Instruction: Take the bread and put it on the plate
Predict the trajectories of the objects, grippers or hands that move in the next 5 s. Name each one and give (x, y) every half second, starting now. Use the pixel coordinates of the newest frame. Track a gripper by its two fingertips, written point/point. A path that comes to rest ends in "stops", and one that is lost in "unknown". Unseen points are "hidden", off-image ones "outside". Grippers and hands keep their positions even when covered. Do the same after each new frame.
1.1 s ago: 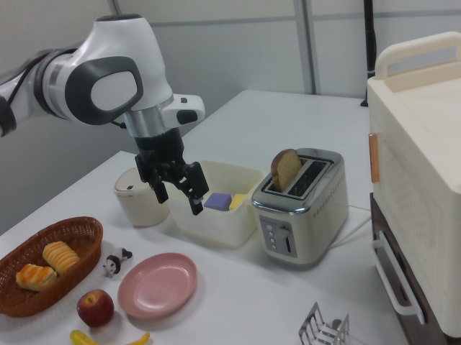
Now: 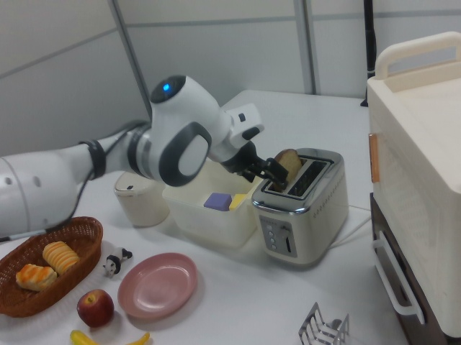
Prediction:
slice of bread: (287, 180) (286, 167) (286, 154) (281, 146) (253, 161) (213, 200) (172, 239) (147, 271) (161, 280) (166, 283) (166, 283)
gripper: (284, 186)/(253, 180) (292, 168)/(267, 165) (281, 162)/(277, 161) (272, 124)/(268, 124) (248, 142)/(244, 141) (196, 187)/(192, 187) (157, 228)/(152, 228) (147, 245)/(138, 245) (155, 245)/(133, 244) (185, 243)/(152, 242) (215, 232)/(184, 226)

